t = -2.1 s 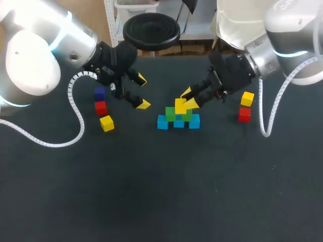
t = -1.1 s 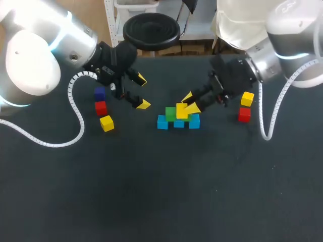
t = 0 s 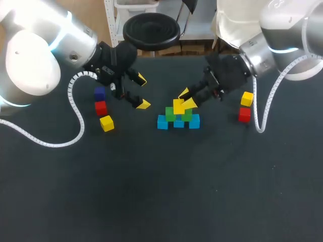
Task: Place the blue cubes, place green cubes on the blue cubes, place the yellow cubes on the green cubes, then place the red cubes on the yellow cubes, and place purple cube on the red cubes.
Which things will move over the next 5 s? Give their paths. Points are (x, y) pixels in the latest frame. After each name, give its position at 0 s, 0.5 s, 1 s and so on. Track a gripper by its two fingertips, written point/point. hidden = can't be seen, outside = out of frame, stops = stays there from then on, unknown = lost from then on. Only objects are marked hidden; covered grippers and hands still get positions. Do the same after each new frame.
robot's right gripper: (183, 106)/(181, 100) (182, 106)/(180, 101) (183, 109)/(180, 99) (191, 106)/(186, 89) (207, 108)/(206, 90) (212, 109)/(214, 90) (253, 102)/(253, 83) (252, 100)/(254, 82) (258, 102)/(258, 85) (255, 107)/(255, 89) (249, 106)/(250, 89)

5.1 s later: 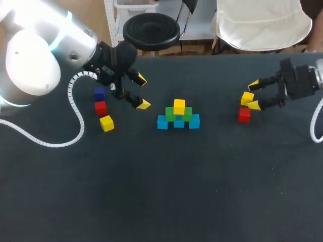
yellow cube: (247, 99) (247, 99) (247, 95) (247, 91) (242, 85) (228, 81) (226, 81) (216, 88) (207, 100) (204, 102) (201, 106)
robot's right gripper: (249, 105)/(250, 89) (247, 104)/(248, 88) (246, 98)/(246, 90) (246, 95)/(246, 89) (242, 89)/(242, 82) (226, 86)/(226, 78) (225, 86)/(226, 78) (215, 91)/(214, 84) (207, 104)/(207, 97) (207, 104)/(207, 97) (201, 112)/(201, 104)

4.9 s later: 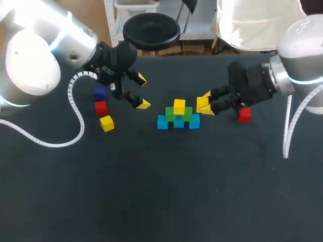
yellow cube: (202, 105) (198, 107) (194, 107) (192, 107) stops
robot's right gripper: (202, 110)/(202, 102) (198, 113)/(198, 105) (193, 112)/(193, 105) (192, 112)/(192, 105) (191, 111)/(191, 104) (191, 111)/(191, 103) (191, 110)/(190, 103) (190, 111)/(190, 104) (190, 111)/(190, 104) (190, 114)/(190, 101) (196, 115)/(196, 94)

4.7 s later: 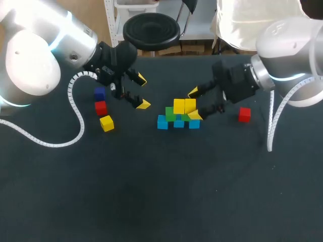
robot's left gripper: (144, 84)/(147, 105) (144, 84)/(147, 105) (144, 84)/(147, 105) (144, 84)/(147, 105) (126, 79)/(130, 103) (105, 106)/(111, 131) (104, 107)/(110, 133) (92, 124)/(99, 148) (82, 133)/(89, 154) (94, 125)/(104, 146) (100, 121)/(112, 140)
robot's right gripper: (190, 116)/(190, 98) (206, 114)/(205, 92) (214, 112)/(212, 88) stops

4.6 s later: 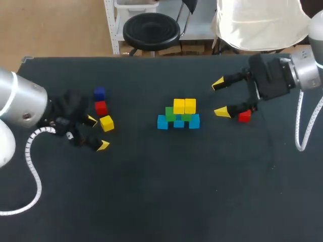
yellow cube: (107, 124) (108, 123) (109, 123) (110, 123) (110, 123) (110, 123) (110, 123) (114, 125) (125, 122) (131, 123) (132, 122)
robot's left gripper: (95, 124)/(106, 145) (101, 121)/(113, 140) (101, 121)/(114, 139) (101, 114)/(109, 135) (102, 115)/(111, 134) (102, 115)/(111, 134) (109, 119)/(114, 131) (113, 122)/(115, 129) (126, 117)/(126, 125) (132, 117)/(133, 127) (132, 117)/(133, 127)

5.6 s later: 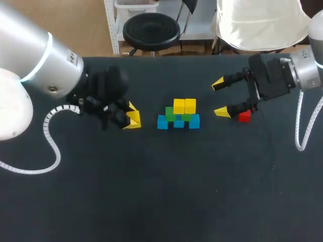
yellow cube: (133, 119) (144, 114) (152, 109) (158, 103) (167, 104) (168, 107) stops
robot's left gripper: (134, 114)/(135, 123) (145, 108)/(145, 117) (150, 106)/(151, 115) (154, 100)/(155, 109) (166, 100)/(168, 107) (168, 103)/(169, 110) (167, 103)/(168, 110) (167, 102)/(168, 109) (167, 104)/(168, 111) stops

